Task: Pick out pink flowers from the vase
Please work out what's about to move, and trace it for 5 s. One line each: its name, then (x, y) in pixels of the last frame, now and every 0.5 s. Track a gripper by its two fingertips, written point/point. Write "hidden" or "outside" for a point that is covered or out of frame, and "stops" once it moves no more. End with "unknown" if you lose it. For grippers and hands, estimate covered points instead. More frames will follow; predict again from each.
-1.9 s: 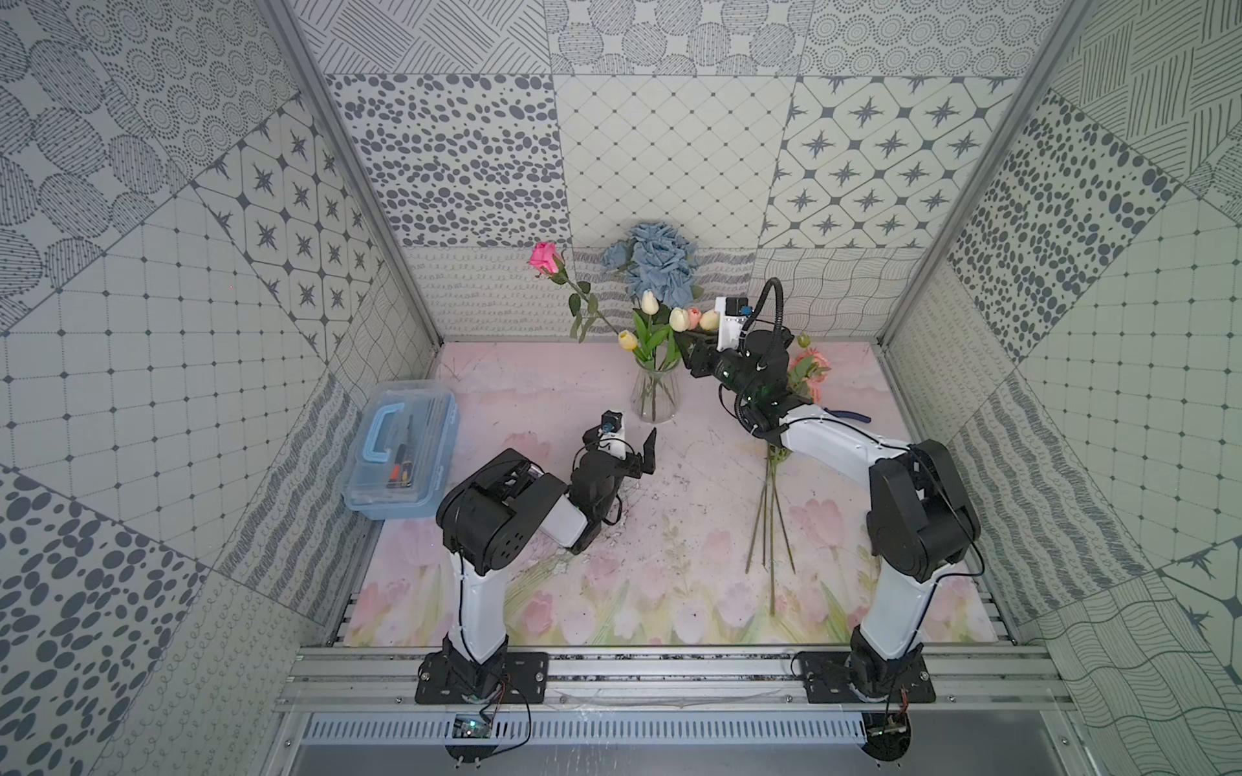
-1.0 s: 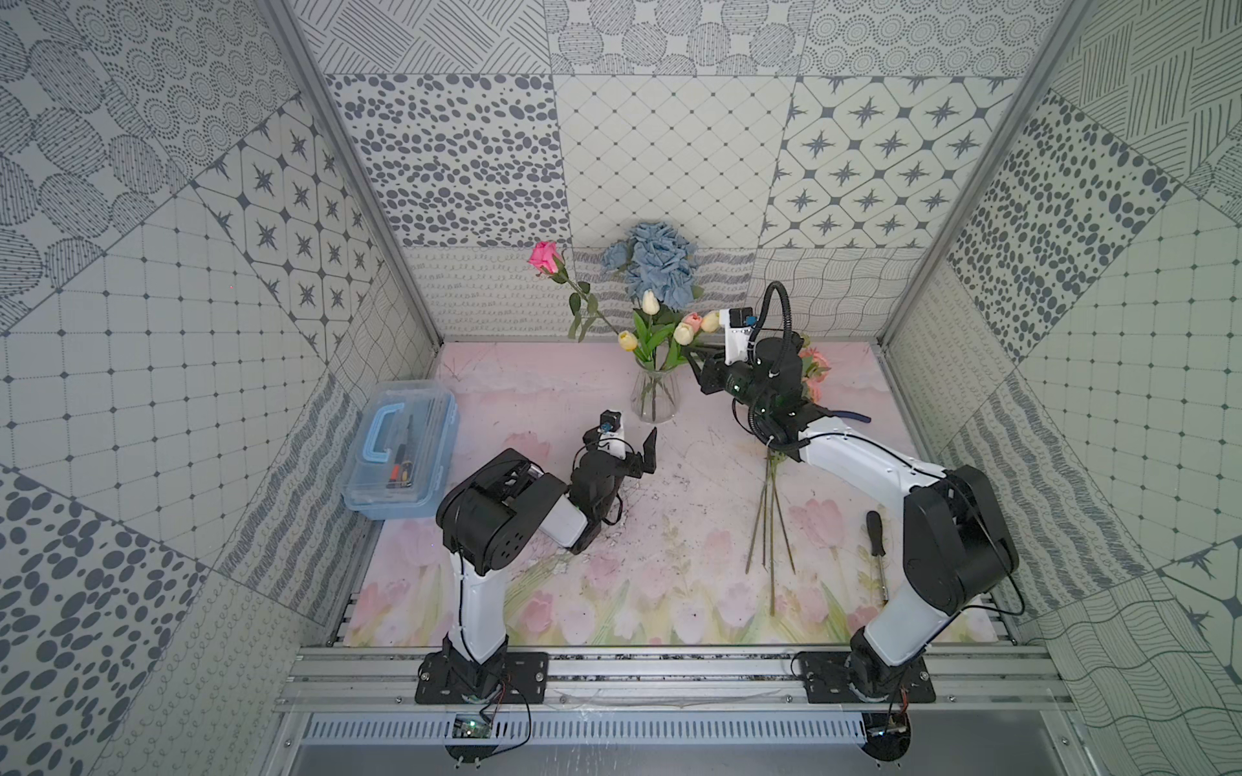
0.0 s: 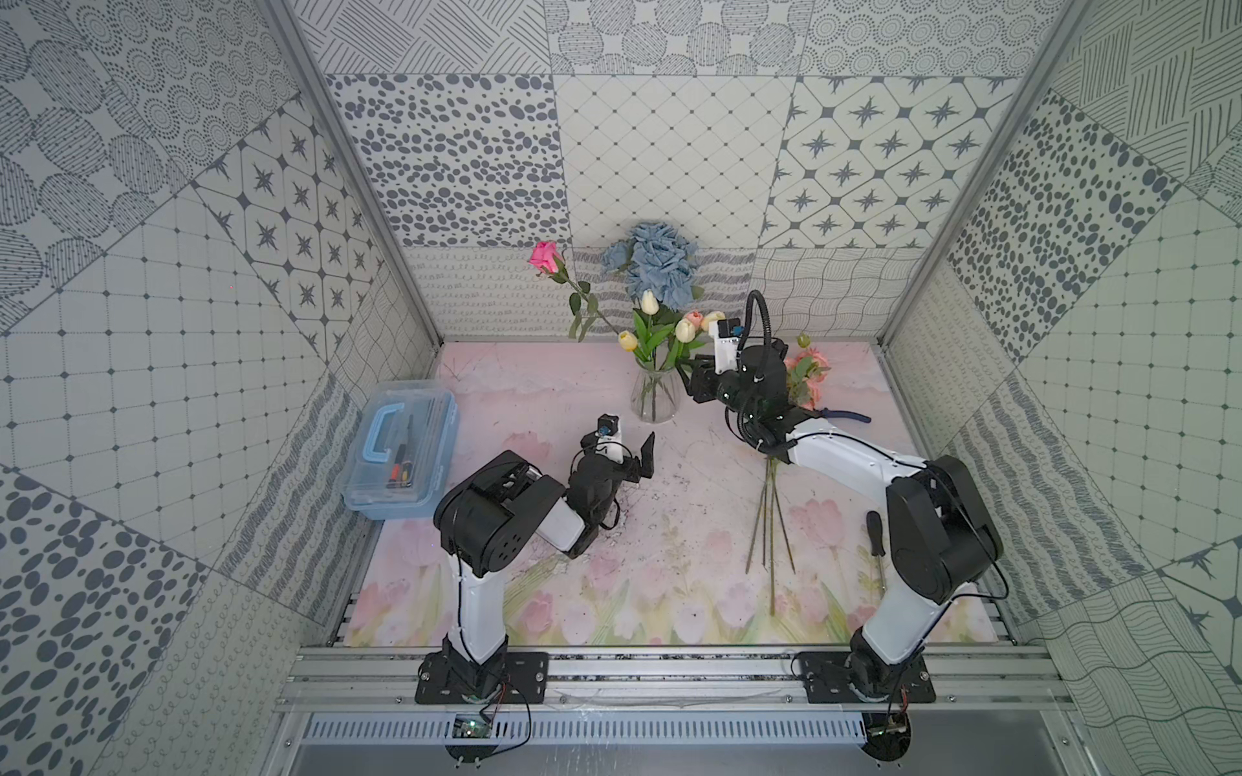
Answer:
robot's right gripper: (676, 361)/(694, 358) (690, 344)/(696, 343) (685, 342)/(694, 340) (706, 354)/(728, 351) (708, 324)/(733, 323) (688, 338)/(708, 334) (676, 343)/(694, 337) (666, 330)/(684, 323) (663, 342)/(681, 333) (650, 338)/(666, 327) (647, 334)/(662, 326)

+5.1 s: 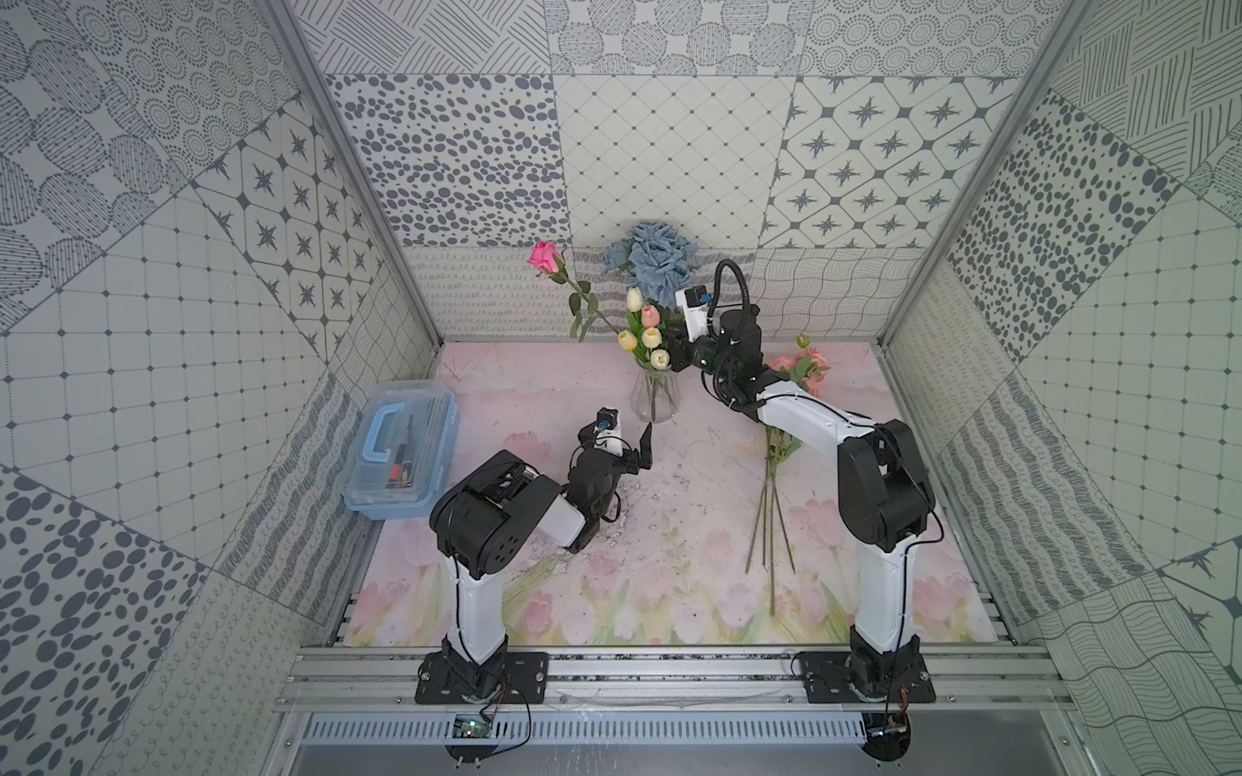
pink tulip: (652, 355) (662, 352) (670, 347) (676, 342) (701, 320) (754, 306) (818, 378) (809, 440) (791, 462) stops
robot's left gripper: (607, 418)/(650, 426) (608, 419)/(652, 427) (608, 419)/(652, 428) (608, 419)/(652, 428) (611, 419)/(654, 427) (613, 419)/(656, 429) (617, 418)/(660, 428) (617, 420)/(661, 431) (606, 411)/(653, 422) (532, 389)/(584, 385) (476, 432)/(526, 424)
robot's right gripper: (646, 333)/(659, 326) (663, 333)/(674, 330) (672, 322)/(684, 320) (677, 314)/(684, 313) (700, 289)/(707, 287) (768, 259)/(777, 257) (819, 324)/(824, 324) (803, 394)/(808, 395) (776, 394)/(796, 400) (799, 385)/(839, 397) (812, 440)/(860, 452)

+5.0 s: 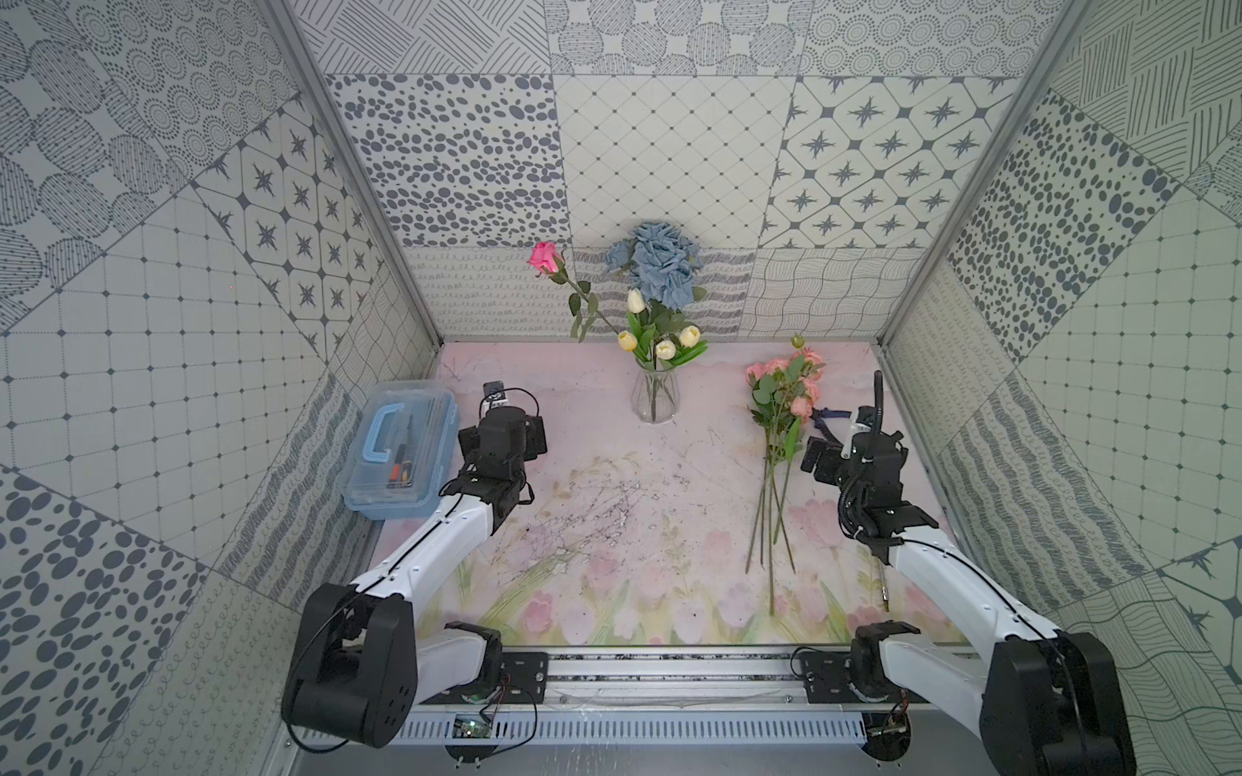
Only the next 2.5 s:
robot's left gripper: (476, 428)/(527, 420) (475, 464)/(522, 455) (469, 464)/(516, 455) (481, 461)/(527, 456) (485, 454)/(531, 450) (485, 451)/(531, 447)

